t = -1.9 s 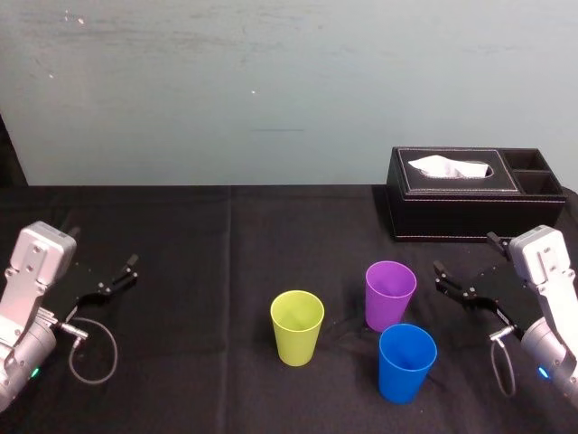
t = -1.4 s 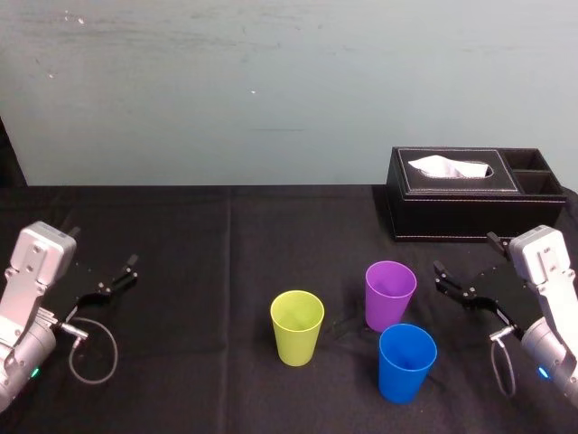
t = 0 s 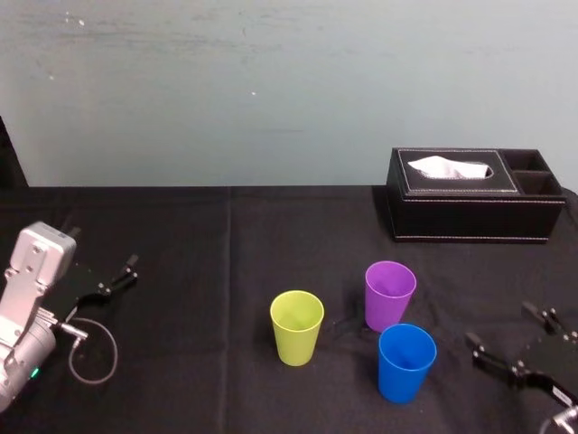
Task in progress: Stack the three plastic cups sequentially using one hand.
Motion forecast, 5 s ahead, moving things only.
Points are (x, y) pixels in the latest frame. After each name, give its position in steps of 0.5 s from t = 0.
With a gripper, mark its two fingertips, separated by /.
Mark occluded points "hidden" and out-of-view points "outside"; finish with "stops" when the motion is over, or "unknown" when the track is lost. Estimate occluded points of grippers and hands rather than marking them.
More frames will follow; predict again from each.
blue plastic cup: (406, 363) (406, 363) (406, 363) (406, 363) (406, 363) (406, 363) (406, 363) (406, 363) (407, 361) (408, 358) (403, 337)
robot's right gripper: (469, 333)/(520, 306) (449, 410)/(489, 376) (415, 425)/(452, 386) (410, 404)/(451, 371) (400, 392)/(441, 361) (390, 383)/(432, 353) (383, 376)/(425, 347) (377, 369)/(419, 340) (379, 368)/(417, 342) (383, 365)/(413, 345) (379, 347)/(409, 324)

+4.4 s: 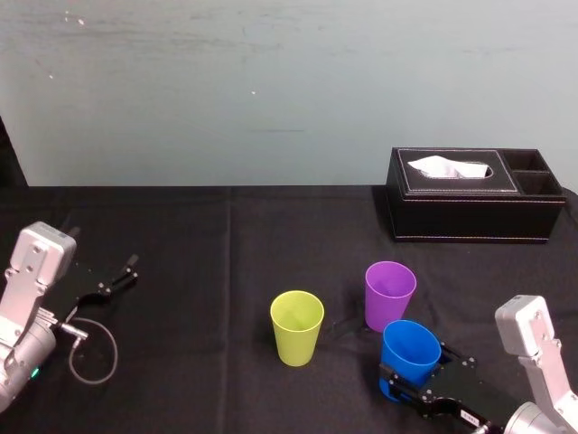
blue plastic cup: (408, 360) (406, 344) (387, 310) (352, 281) (327, 274) (305, 269) (299, 273) (298, 277) (297, 282) (297, 285) (297, 307)
robot's right gripper: (383, 365)/(413, 344) (381, 352)/(411, 330) (360, 313)/(388, 288) (326, 287)/(352, 261) (297, 279)/(323, 251) (281, 281)/(306, 253) (275, 286)/(300, 257) (275, 289)/(300, 261) (275, 294)/(300, 265) (275, 298)/(299, 270) (273, 300)/(302, 267)

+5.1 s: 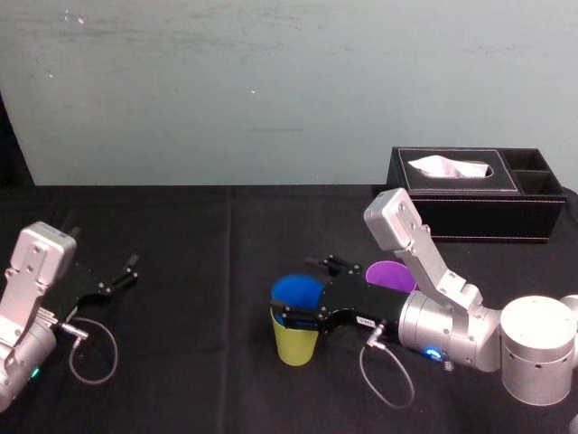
robot's right gripper: (272, 301)/(303, 266) (271, 303)/(305, 264) (289, 270)/(328, 233) (364, 294)/(407, 266) (397, 344)/(440, 317) (385, 336)/(427, 312) (380, 325)/(423, 302) (376, 318)/(419, 296) (368, 310)/(412, 289) (363, 305)/(407, 284) (363, 303)/(407, 283)

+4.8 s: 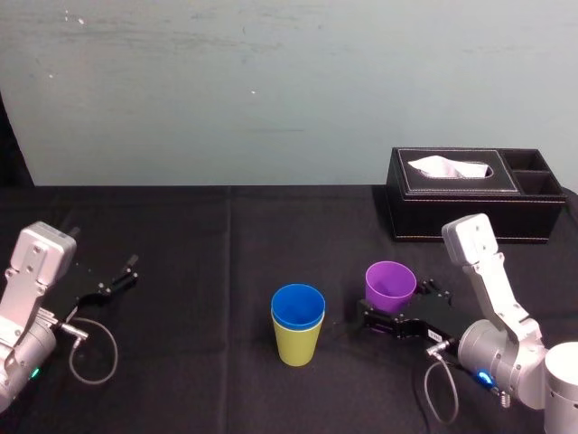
purple plastic cup: (389, 296) (389, 296) (387, 295) (387, 279) (366, 248) (340, 237) (316, 254) (309, 265) (306, 269) (304, 274) (301, 279)
robot's right gripper: (363, 303)/(407, 283) (365, 302)/(405, 284) (369, 300)/(400, 286) (369, 284)/(401, 268) (353, 246)/(384, 225) (316, 244)/(347, 220) (293, 269)/(322, 243) (290, 279)/(318, 251) (287, 282)/(315, 255) (286, 286)/(314, 259) (284, 292)/(311, 264)

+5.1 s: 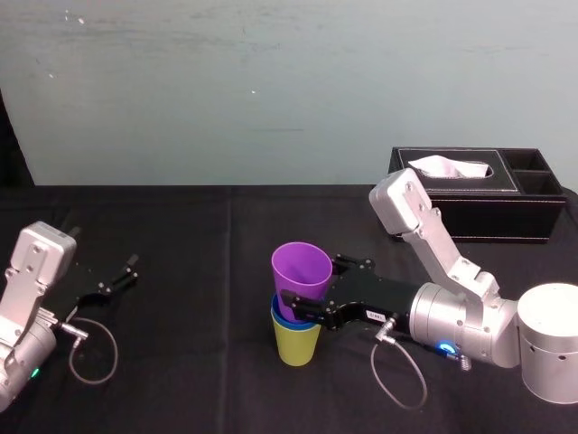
purple plastic cup: (301, 280) (300, 289) (299, 296) (298, 310) stops
robot's right gripper: (283, 293)/(310, 265) (283, 302)/(310, 275) (283, 308)/(310, 280) (281, 311)/(313, 277) (279, 312)/(316, 274) (309, 254)/(355, 223) (362, 266)/(412, 249) (367, 281)/(416, 263) stops

